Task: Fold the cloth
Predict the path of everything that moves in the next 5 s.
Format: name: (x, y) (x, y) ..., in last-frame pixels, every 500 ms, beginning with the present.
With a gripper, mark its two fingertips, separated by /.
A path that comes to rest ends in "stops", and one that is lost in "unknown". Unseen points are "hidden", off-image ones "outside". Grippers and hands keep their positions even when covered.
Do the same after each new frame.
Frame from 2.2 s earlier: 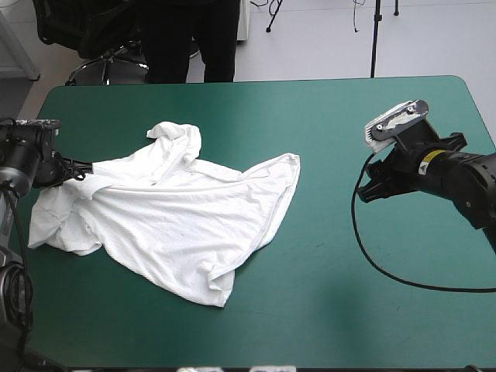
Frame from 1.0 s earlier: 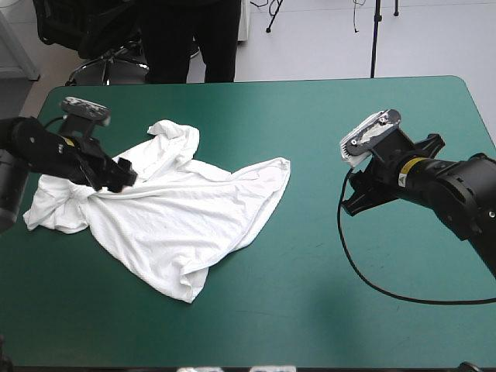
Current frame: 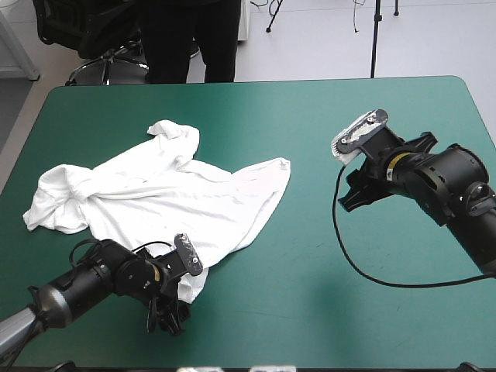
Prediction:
white T-shirt: (155, 203) (155, 203) (155, 203) (155, 203) (154, 204) (168, 191) (193, 165) (221, 147) (231, 147) (232, 122) (246, 68)
left gripper: (189, 305)/(171, 319) (189, 295)/(179, 303) (188, 288)/(184, 293) (188, 288)/(185, 291) (186, 284)/(183, 288) (174, 229)/(171, 232) (132, 133)/(129, 138) outside outside outside (139, 2)/(142, 5)
right gripper: (343, 200)/(349, 177) (304, 179)/(309, 159) (276, 169)/(280, 152) (273, 174)/(274, 165) (274, 176)/(275, 173) (288, 147)/(289, 144) (325, 84)/(326, 79) outside outside outside outside

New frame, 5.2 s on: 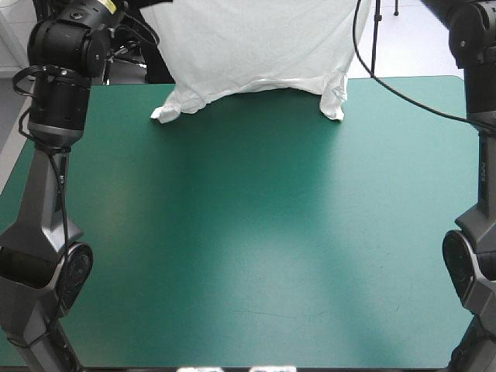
white T-shirt: (252, 43) (252, 100) (253, 142) (253, 181) (251, 209) (251, 223) (252, 227) stops
left gripper: (139, 2)/(142, 5) (160, 66)/(162, 69) (153, 164)/(155, 167) (146, 256)/(147, 259) (142, 296)/(143, 299) (145, 312)/(142, 322) (153, 295)/(147, 317) (161, 247)/(157, 268) (169, 200)/(166, 219) (171, 194)/(168, 208) (166, 204)/(164, 208)
right gripper: outside (359, 81)/(360, 77) (358, 172)/(358, 169) (358, 260)/(356, 257) (362, 305)/(360, 302) (361, 319)/(358, 307) (356, 308)/(351, 281) (354, 267)/(348, 240) (352, 226)/(346, 200) (342, 208)/(336, 185) (331, 193)/(328, 176)

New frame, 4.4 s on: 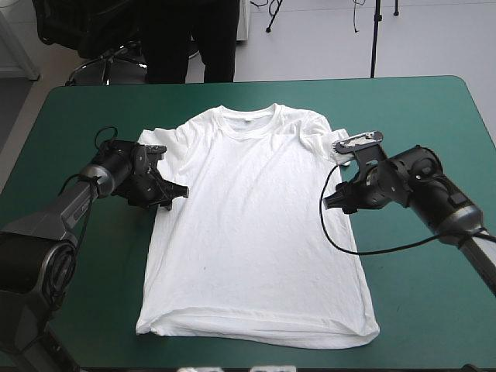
white T-shirt: (252, 227) (252, 227) (252, 227) (251, 224) (249, 203) (246, 178) (257, 183) (256, 164) (259, 106) (264, 158) (259, 178)
left gripper: (173, 191)/(169, 208) (167, 202)/(164, 208) (166, 204)/(164, 208) (160, 188)/(158, 191) (140, 154)/(139, 158) (118, 118)/(118, 123) (112, 123)/(112, 129) (138, 73)/(139, 78) (155, 62)/(155, 66) (170, 154)/(169, 157) (168, 212)/(166, 215)
right gripper: (346, 213)/(339, 188) (333, 195)/(329, 176) (331, 194)/(329, 186) (332, 188)/(331, 184) (347, 148)/(347, 144) (365, 103)/(366, 99) (391, 102)/(392, 96) (370, 73)/(371, 69) (362, 66)/(363, 62) (354, 143)/(353, 139) (345, 199)/(344, 196)

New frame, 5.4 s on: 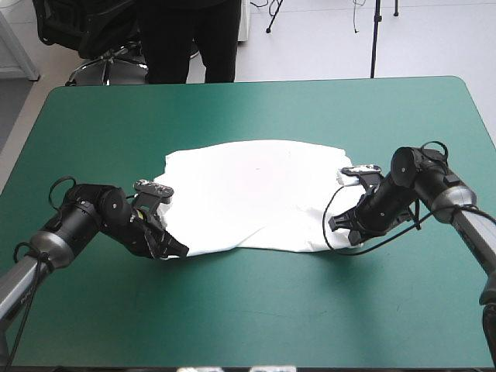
white T-shirt: (257, 197) (262, 222) stops
left gripper: (165, 255)/(163, 258) (157, 281)/(154, 285) (166, 259)/(158, 283) (163, 218)/(156, 241) (160, 190)/(154, 213) (160, 190)/(154, 211) (160, 189)/(154, 211) (160, 190)/(154, 212) (158, 188)/(152, 210) (159, 190)/(154, 210) (163, 193)/(159, 212)
right gripper: (353, 243)/(352, 240) (367, 275)/(365, 272) (364, 272)/(360, 245) (374, 241)/(371, 218) (379, 225)/(384, 210) (378, 230)/(391, 226) (376, 222)/(379, 219) (348, 219)/(350, 216) (325, 222)/(330, 214) (329, 217)/(333, 201) (345, 208)/(343, 188)

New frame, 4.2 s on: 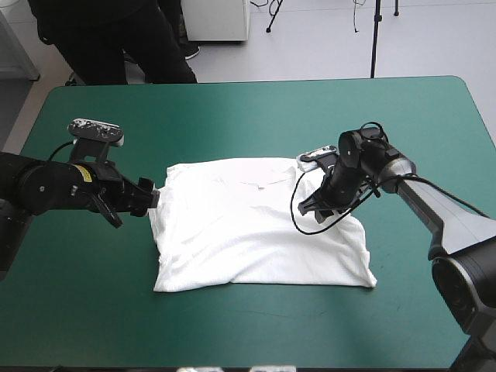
left gripper: (157, 188)/(150, 209) (161, 191)/(156, 211) (165, 194)/(162, 213) (171, 198)/(166, 215) (181, 193)/(178, 200) (197, 198)/(194, 202) (198, 199)/(193, 209) (186, 194)/(178, 218) (192, 235)/(182, 260) (188, 263)/(179, 285) (185, 280)/(179, 291)
right gripper: (320, 222)/(328, 209) (336, 213)/(337, 196) (352, 205)/(347, 182) (364, 198)/(354, 172) (364, 198)/(354, 172) (364, 199)/(354, 172) (366, 201)/(356, 173) (371, 204)/(361, 174) (381, 248)/(371, 217) (388, 263)/(379, 231) (392, 273)/(384, 241)

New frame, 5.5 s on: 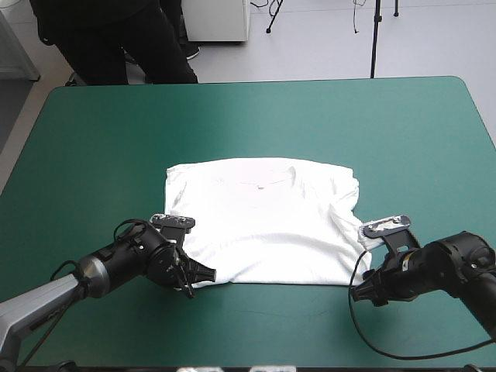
white T-shirt: (260, 222) (260, 222) (262, 223) (263, 218) (261, 198) (262, 190) stops
left gripper: (184, 285)/(182, 288) (184, 285)/(182, 288) (184, 285)/(182, 288) (184, 260)/(182, 263) (162, 198)/(164, 201) (166, 162)/(169, 164) (180, 163)/(186, 165) (171, 161)/(192, 164) (168, 161)/(193, 167) (222, 171)/(238, 188) (248, 178)/(256, 191)
right gripper: (375, 305)/(366, 276) (363, 292)/(360, 271) (363, 285)/(362, 278) (362, 258)/(361, 254) (360, 197)/(361, 194) (351, 172)/(353, 169) (340, 177)/(341, 170) (338, 191)/(334, 170) (364, 187)/(358, 160) (395, 179)/(393, 150) (380, 176)/(380, 158)

